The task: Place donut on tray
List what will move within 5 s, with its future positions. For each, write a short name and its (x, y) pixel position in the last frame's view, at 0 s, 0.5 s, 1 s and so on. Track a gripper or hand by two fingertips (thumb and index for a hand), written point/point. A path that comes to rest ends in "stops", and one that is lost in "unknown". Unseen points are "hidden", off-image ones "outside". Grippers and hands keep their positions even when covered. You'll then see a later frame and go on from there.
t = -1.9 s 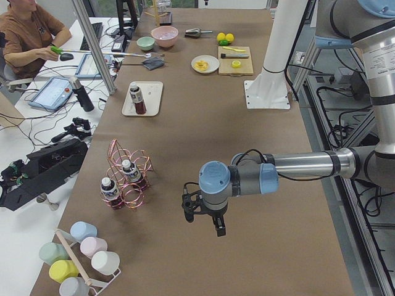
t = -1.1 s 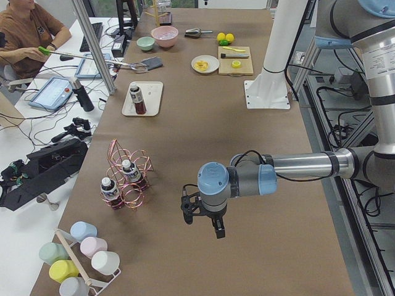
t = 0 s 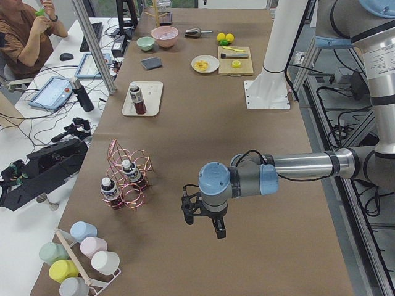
green-handled reacher tool: (42, 6) (48, 6) (54, 6) stops
left gripper: (206, 6)/(206, 4) (205, 4)/(206, 3) (204, 3)/(205, 2) (203, 5)/(204, 4) (201, 8)/(202, 6) (200, 13)/(200, 11) (198, 27)/(199, 25) (198, 40)/(199, 37) (200, 51)/(201, 47) (203, 59)/(203, 56) (202, 60)/(203, 58)
hand on the left: (45, 17)/(51, 22) (49, 17)/(56, 22) (53, 17)/(60, 22) stops
hand on the right: (43, 7)/(44, 2) (47, 8)/(48, 3) (51, 9)/(52, 5) stops

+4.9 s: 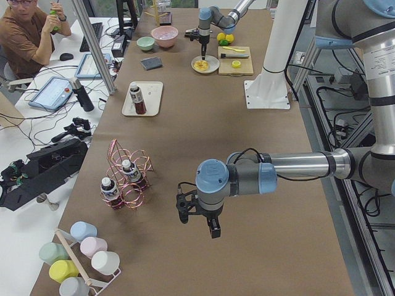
white round plate: (205, 64) (198, 66) (191, 67) (181, 70) (163, 77) (149, 84) (149, 87) (148, 91) stops
yellow donut: (201, 65) (194, 66) (186, 68) (176, 71) (159, 78) (146, 84) (145, 87) (145, 90) stops
left gripper: (203, 60)/(204, 58) (198, 60)/(199, 58) (193, 60)/(194, 58) (185, 62)/(186, 60) (170, 69)/(171, 68) (157, 76)/(159, 75) (156, 79)/(160, 77) (156, 83)/(161, 80) (156, 81)/(163, 78) (160, 68)/(167, 64) (172, 50)/(178, 47)
right gripper: (216, 238)/(215, 231) (218, 239)/(217, 232) (220, 240)/(219, 233) (221, 240)/(221, 234) stops

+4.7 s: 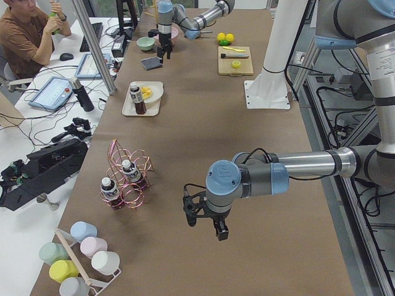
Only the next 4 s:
left gripper: (161, 63)/(169, 59) (178, 44)/(182, 40) (195, 24)/(196, 22) (200, 16)/(201, 14) (203, 10)/(204, 8) (204, 8)/(204, 6) stops

